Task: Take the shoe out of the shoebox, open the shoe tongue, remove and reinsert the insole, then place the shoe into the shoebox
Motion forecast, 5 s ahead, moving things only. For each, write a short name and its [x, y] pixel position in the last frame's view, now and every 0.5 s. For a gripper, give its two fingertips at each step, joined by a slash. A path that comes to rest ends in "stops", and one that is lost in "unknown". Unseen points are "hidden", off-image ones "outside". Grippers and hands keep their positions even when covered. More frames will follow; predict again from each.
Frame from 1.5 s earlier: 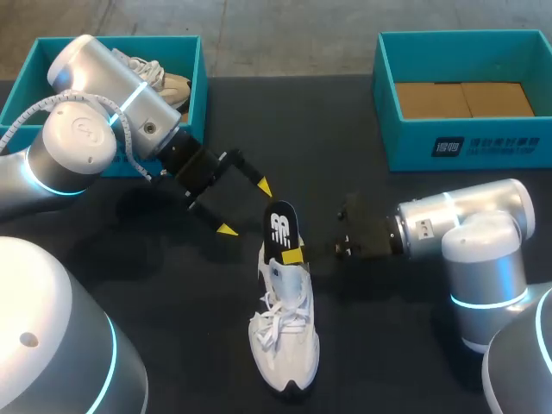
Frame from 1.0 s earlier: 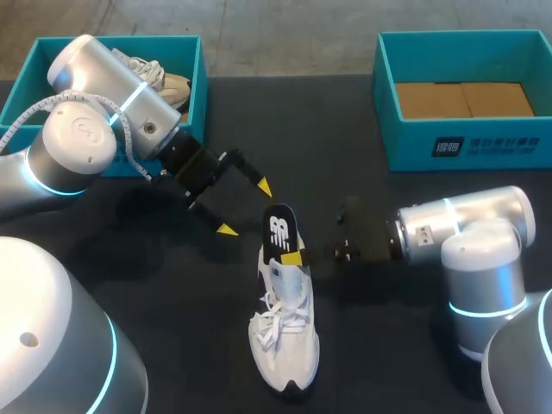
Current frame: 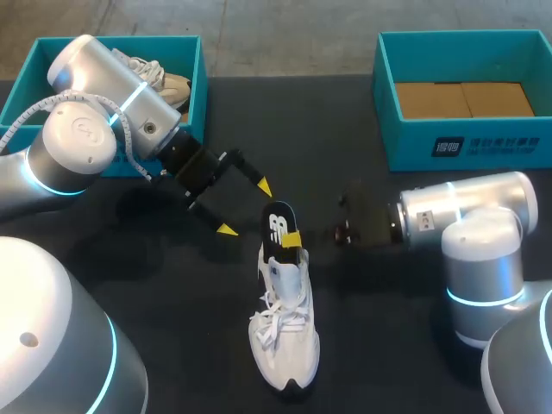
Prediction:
black insole with white logo: [283, 278] [283, 282] [284, 286] [284, 294] [284, 297] [284, 295] [284, 292] [284, 295] [285, 302] [289, 301] [292, 296]
robot's right gripper: [281, 241]/[283, 240] [281, 234]/[281, 234] [283, 244]/[283, 244] [282, 255]/[283, 255] [282, 257]/[283, 257] [279, 246]/[282, 245] [281, 235]/[282, 234] [282, 238]/[282, 238] [284, 251]/[284, 251] [281, 243]/[282, 242] [278, 234]/[282, 233]

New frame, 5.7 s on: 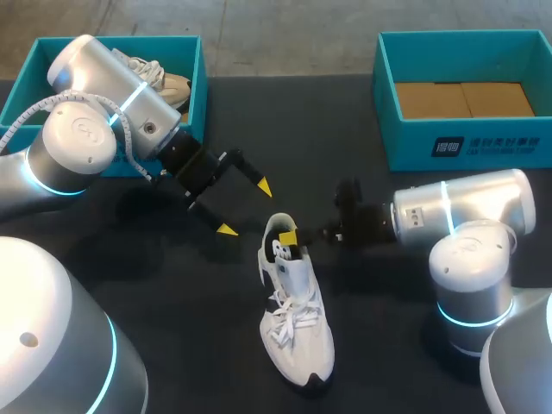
robot's left gripper: [268, 197]/[238, 231] [268, 197]/[238, 231] [268, 197]/[238, 231] [268, 197]/[238, 231] [268, 197]/[238, 231] [268, 196]/[238, 231] [259, 186]/[229, 220] [235, 179]/[203, 213] [212, 175]/[179, 208] [187, 166]/[154, 199] [181, 166]/[147, 199]
robot's right gripper: [281, 242]/[281, 241] [281, 251]/[281, 251] [276, 234]/[281, 233] [279, 229]/[284, 226] [285, 224]/[292, 220] [292, 224]/[293, 224] [289, 228]/[289, 228] [281, 230]/[281, 230] [278, 230]/[278, 230] [277, 234]/[277, 234] [274, 234]/[274, 234]

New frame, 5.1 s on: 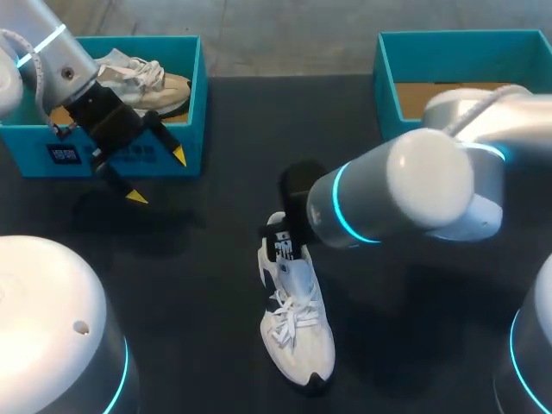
robot's left gripper: [181, 166]/[147, 199] [171, 163]/[137, 195] [165, 159]/[130, 190] stops
robot's right gripper: [275, 234]/[275, 234] [279, 235]/[279, 235] [276, 231]/[276, 231] [279, 230]/[279, 230] [280, 235]/[280, 235] [283, 239]/[283, 239] [284, 244]/[284, 244] [281, 242]/[281, 242] [281, 232]/[281, 232] [281, 230]/[281, 230] [280, 236]/[280, 236]

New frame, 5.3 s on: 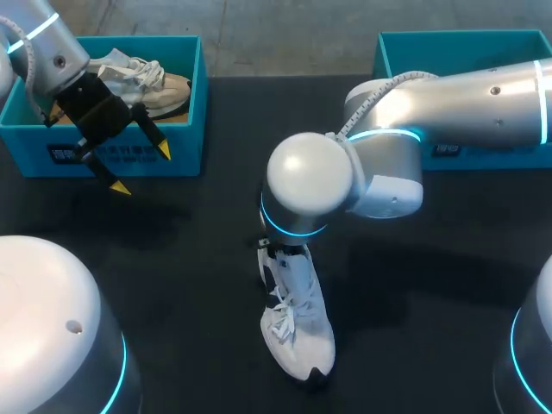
white sneaker: [295, 300] [295, 301] [295, 299] [294, 287] [295, 291] [296, 299] stops
black insole with white logo: [294, 301] [294, 302] [294, 300] [293, 288] [295, 292] [295, 300] stops
robot's right gripper: [279, 243]/[279, 243] [282, 252]/[282, 252] [279, 236]/[279, 236] [279, 232]/[279, 232] [282, 241]/[282, 241] [284, 244]/[284, 244] [285, 257]/[285, 257] [287, 261]/[287, 261] [285, 253]/[285, 253] [285, 252]/[286, 252] [280, 259]/[294, 255]

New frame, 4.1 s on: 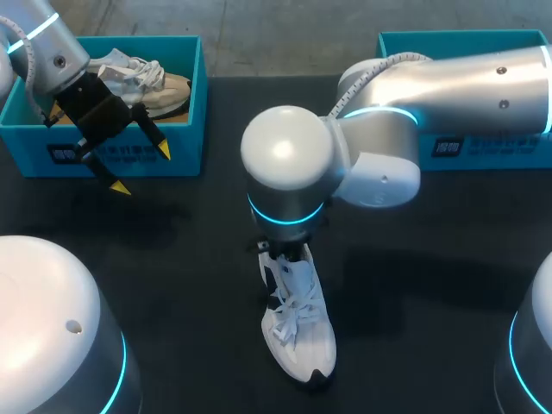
robot's right gripper: [286, 252]/[286, 252] [285, 253]/[288, 252] [279, 259]/[295, 255] [277, 262]/[299, 256] [268, 269]/[311, 259] [268, 274]/[312, 265] [269, 276]/[310, 268] [272, 269]/[305, 264] [276, 274]/[299, 270] [279, 282]/[294, 279] [280, 278]/[293, 276]

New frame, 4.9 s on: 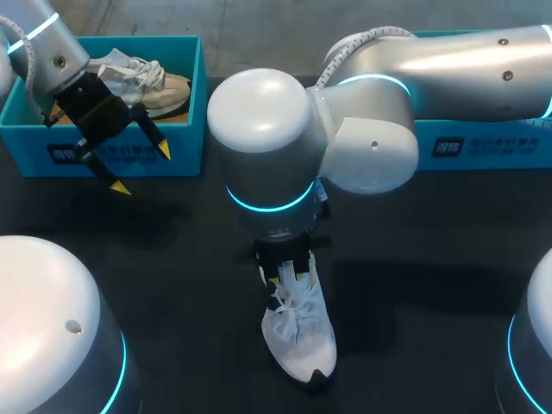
robot's right gripper: [279, 280]/[294, 277] [281, 272]/[292, 270] [287, 270]/[298, 268] [291, 259]/[302, 257] [287, 260]/[299, 257] [279, 246]/[292, 241] [270, 247]/[302, 215] [271, 249]/[291, 206] [283, 243]/[295, 197] [283, 231]/[273, 185] [277, 229]/[264, 187]

